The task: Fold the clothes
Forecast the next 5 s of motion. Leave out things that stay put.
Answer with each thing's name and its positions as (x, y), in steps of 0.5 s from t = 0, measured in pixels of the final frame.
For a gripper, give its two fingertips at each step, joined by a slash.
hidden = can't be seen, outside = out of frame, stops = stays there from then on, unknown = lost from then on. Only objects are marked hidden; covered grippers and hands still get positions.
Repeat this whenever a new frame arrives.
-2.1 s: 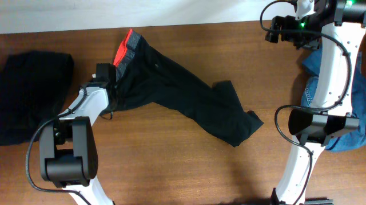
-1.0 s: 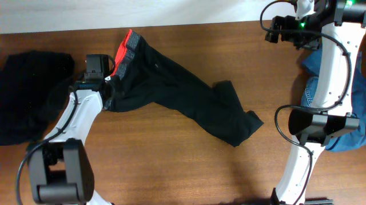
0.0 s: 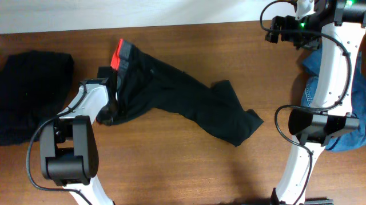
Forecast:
black leggings with red waistband: (173, 94) (169, 105) stops
robot's left gripper: (116, 121)/(116, 121) (120, 148)/(120, 148) (120, 124)/(120, 124) (117, 96)/(121, 95) (105, 87)/(117, 84) (104, 73)/(124, 72) (107, 73)/(126, 72) (107, 68)/(127, 68) (105, 68)/(125, 68) stops
robot's right gripper: (266, 38)/(293, 43) (266, 38)/(293, 43) (266, 38)/(293, 43) (266, 38)/(293, 43) (266, 38)/(293, 43) (261, 49)/(288, 51) (232, 80)/(250, 74) (221, 85)/(236, 74) (214, 91)/(226, 81) (215, 88)/(225, 80) (227, 83)/(227, 83)

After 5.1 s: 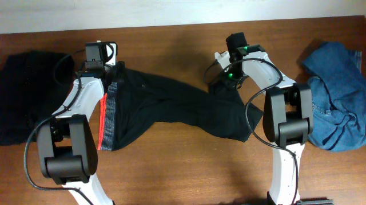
black leggings with red waistband: (169, 105) (171, 103) (177, 100) (186, 98) (188, 98) (188, 98) (188, 98) (188, 98) (183, 93) (178, 89) (175, 85)
robot's left gripper: (108, 68)/(122, 68) (108, 68)/(122, 68) (105, 68)/(120, 68) (106, 68)/(122, 68) (112, 67)/(128, 67) (116, 66)/(129, 66) (118, 64)/(130, 64) (119, 65)/(130, 65) (124, 64)/(124, 64) (106, 59)/(106, 59) (108, 63)/(108, 63)
robot's right gripper: (231, 81)/(231, 81) (253, 72)/(253, 72) (286, 73)/(286, 73) (294, 66)/(294, 66) (289, 66)/(290, 66) (289, 66)/(290, 66) (289, 66)/(290, 66) (288, 66)/(288, 66) (288, 63)/(288, 63) (289, 53)/(289, 53) (283, 28)/(283, 28)

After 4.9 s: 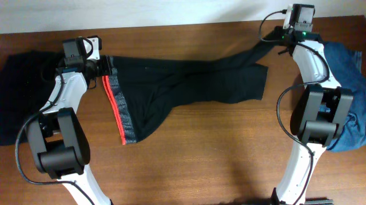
black leggings with red waistband: (174, 85) (175, 84) (176, 83) (176, 83) (176, 83) (176, 83) (176, 83) (175, 87) (174, 93) (174, 96) (174, 96)
robot's left gripper: (108, 62)/(108, 62) (108, 64)/(108, 64) (100, 64)/(115, 62) (104, 66)/(126, 64) (139, 86)/(139, 86) (143, 103)/(143, 103) (140, 116)/(143, 116) (131, 124)/(135, 124) (108, 130)/(113, 129) (105, 123)/(111, 122) (109, 122)/(118, 120)
robot's right gripper: (283, 32)/(284, 32) (282, 23)/(283, 23) (272, 36)/(288, 36) (278, 36)/(299, 35) (269, 51)/(269, 51) (255, 71)/(255, 71) (254, 74)/(254, 74) (252, 85)/(252, 85) (252, 102)/(253, 102) (256, 97)/(256, 97) (259, 78)/(270, 79)

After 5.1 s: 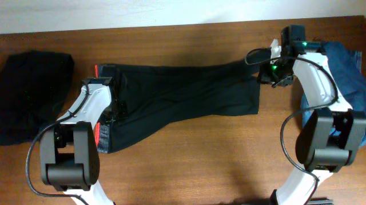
black leggings with red waistband: (174, 96) (174, 96) (174, 96) (171, 96) (166, 96) (165, 96) (165, 96) (165, 96) (165, 96) (166, 95) (183, 96)
robot's right gripper: (258, 80)/(269, 82) (252, 94)/(264, 96) (251, 97)/(252, 97) (237, 89)/(237, 89) (187, 97)/(196, 95) (193, 94)/(212, 90) (204, 96)/(219, 94) (201, 104)/(214, 102) (203, 100)/(203, 100) (230, 88)/(230, 88) (270, 91)/(270, 91)

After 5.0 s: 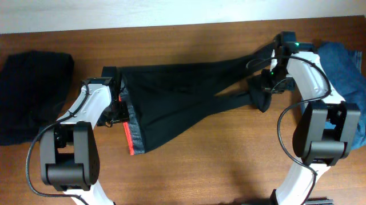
black leggings with red waistband: (183, 96) (183, 96) (183, 96) (183, 96) (183, 96) (183, 96) (184, 96) (185, 96) (180, 98) (174, 98) (170, 97)
robot's left gripper: (106, 123)/(122, 121) (119, 122)/(132, 119) (128, 133)/(144, 127) (124, 141)/(141, 135) (113, 144)/(130, 138) (119, 141)/(138, 133) (128, 133)/(143, 126) (138, 133)/(138, 133) (126, 137)/(126, 137) (112, 133)/(112, 133) (105, 132)/(105, 132)
robot's right gripper: (270, 91)/(270, 91) (269, 91)/(269, 91) (269, 91)/(269, 91) (269, 88)/(270, 88) (278, 88)/(279, 88) (277, 88)/(280, 88) (276, 88)/(279, 88) (276, 88)/(279, 89) (276, 88)/(279, 89) (272, 88)/(275, 88) (282, 85)/(289, 85)

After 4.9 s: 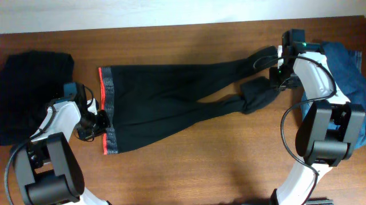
robot's left gripper: (105, 131)/(105, 131) (104, 129)/(104, 129) (114, 112)/(114, 112) (106, 115)/(106, 115) (105, 121)/(105, 121) (89, 127)/(108, 120) (108, 120)/(109, 120) (106, 117)/(106, 117) (108, 113)/(108, 113) (120, 106)/(120, 106) (124, 112)/(125, 112)
robot's right gripper: (278, 86)/(285, 86) (292, 88)/(293, 88) (272, 81)/(272, 81) (264, 83)/(264, 83) (262, 90)/(262, 90) (263, 93)/(263, 93) stops

